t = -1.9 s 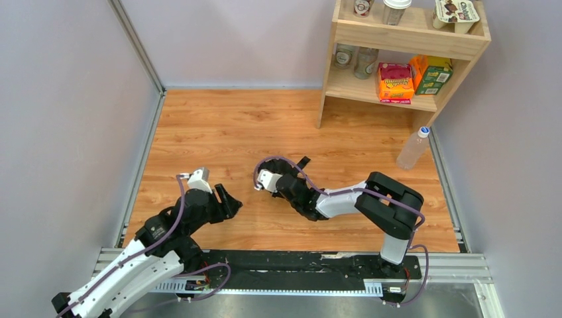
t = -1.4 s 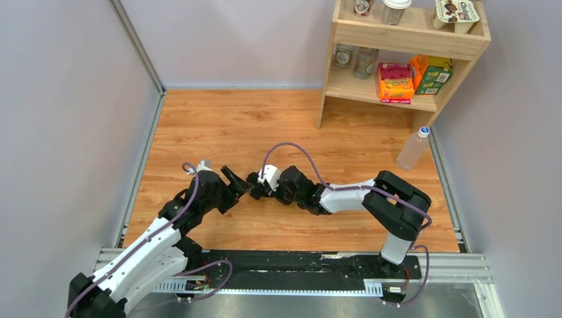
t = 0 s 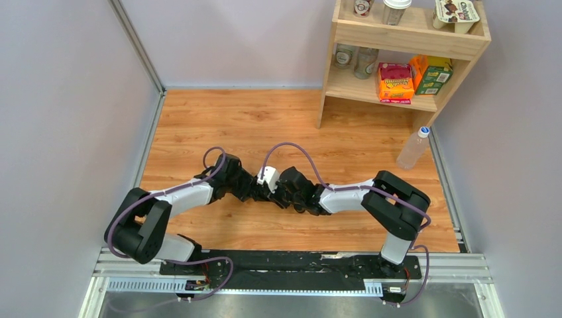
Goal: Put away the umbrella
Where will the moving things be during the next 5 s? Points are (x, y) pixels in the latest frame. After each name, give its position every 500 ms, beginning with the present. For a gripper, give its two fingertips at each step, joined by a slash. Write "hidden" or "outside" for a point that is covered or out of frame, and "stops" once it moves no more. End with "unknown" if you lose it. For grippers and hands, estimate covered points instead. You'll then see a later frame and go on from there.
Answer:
robot's left gripper: (255, 192)/(260, 183) (261, 188)/(263, 185) (261, 192)/(264, 188) (260, 195)/(263, 190) (260, 196)/(263, 190) (247, 204)/(258, 189) (241, 200)/(249, 187) (250, 198)/(258, 185) (249, 198)/(257, 183) (255, 191)/(262, 177) (256, 199)/(263, 184)
robot's right gripper: (270, 199)/(273, 194) (270, 206)/(279, 192) (276, 208)/(291, 187) (262, 208)/(276, 187) (267, 199)/(271, 195) (264, 203)/(268, 199) (264, 202)/(267, 199) (263, 201)/(266, 199) (263, 201)/(266, 199) (265, 196)/(268, 195) (265, 201)/(268, 201)

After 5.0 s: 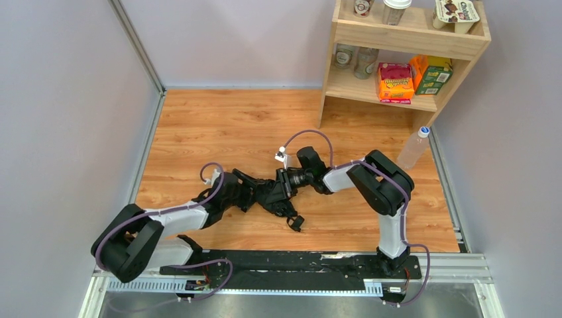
black folding umbrella: (273, 198) (278, 196) (278, 197) (278, 198) (278, 196) (278, 197) (278, 199) (274, 203) (269, 205) (270, 188) (274, 166)
robot's left gripper: (257, 198)/(264, 183) (266, 188)/(269, 183) (270, 185)/(274, 178) (268, 190)/(273, 183) (260, 194)/(267, 183) (255, 201)/(264, 187) (264, 195)/(269, 186) (260, 198)/(265, 190) (255, 201)/(260, 193) (252, 183)/(255, 176) (256, 158)/(256, 152)
robot's right gripper: (266, 201)/(268, 201) (270, 198)/(272, 197) (268, 197)/(281, 191) (274, 201)/(289, 189) (273, 200)/(278, 196) (268, 204)/(272, 201) (269, 206)/(272, 203) (266, 211)/(277, 204) (278, 196)/(297, 190) (303, 182)/(321, 192) (298, 184)/(303, 204)

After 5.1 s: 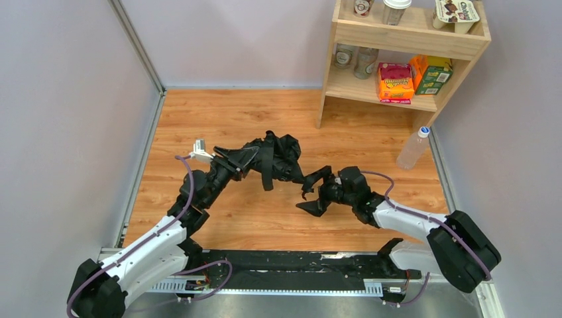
black folding umbrella: (275, 160) (277, 154) (278, 152) (278, 152) (278, 153) (279, 153) (279, 155) (280, 163) (279, 177) (278, 186) (275, 197)
robot's left gripper: (257, 152)/(257, 146) (258, 146)/(257, 140) (257, 144)/(256, 139) (258, 148)/(257, 143) (257, 146)/(255, 142) (259, 147)/(257, 143) (260, 147)/(259, 143) (264, 157)/(263, 152) (260, 180)/(260, 173) (265, 192)/(267, 184) (262, 198)/(264, 189)
robot's right gripper: (292, 181)/(296, 203) (273, 178)/(274, 196) (267, 172)/(266, 189) (266, 173)/(265, 179) (267, 173)/(265, 186) (275, 175)/(272, 191) (268, 175)/(267, 184) (285, 164)/(285, 164) (286, 149)/(286, 149) (282, 168)/(282, 168) (278, 185)/(278, 185)

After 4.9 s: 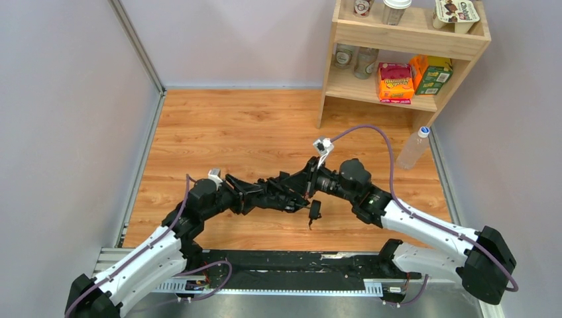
black folding umbrella: (278, 195) (258, 209) (256, 209) (262, 208) (262, 207) (258, 211) (256, 215) (254, 219) (253, 221) (255, 215) (260, 202)
robot's left gripper: (262, 197)/(264, 188) (256, 202)/(261, 192) (246, 192)/(254, 187) (247, 189)/(254, 184) (249, 189)/(256, 184) (244, 192)/(250, 187) (247, 192)/(253, 188) (246, 199)/(252, 195) (247, 201)/(253, 195) (248, 201)/(253, 195) (255, 198)/(259, 193)
robot's right gripper: (281, 181)/(281, 181) (262, 198)/(262, 198) (262, 197)/(262, 197) (270, 195)/(270, 195) (259, 201)/(259, 201) (250, 207)/(250, 207) (251, 208)/(251, 207) (245, 216)/(249, 212) (248, 214)/(250, 213) (244, 215)/(249, 212) (243, 220)/(248, 217)

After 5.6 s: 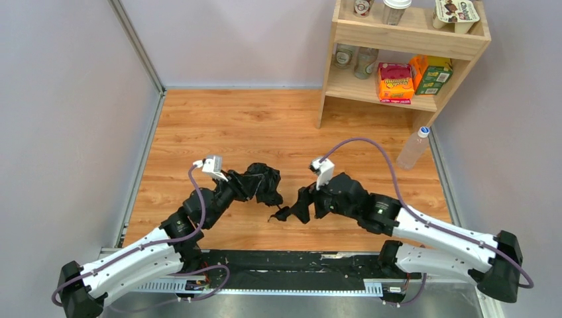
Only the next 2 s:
robot's left gripper: (254, 173)/(262, 174) (266, 177)/(274, 184) (256, 169)/(264, 171) (244, 162)/(260, 162) (197, 152)/(215, 164)
robot's right gripper: (290, 210)/(307, 198) (311, 196)/(333, 188) (310, 203)/(333, 193) (325, 194)/(352, 186) (385, 176)/(412, 173)

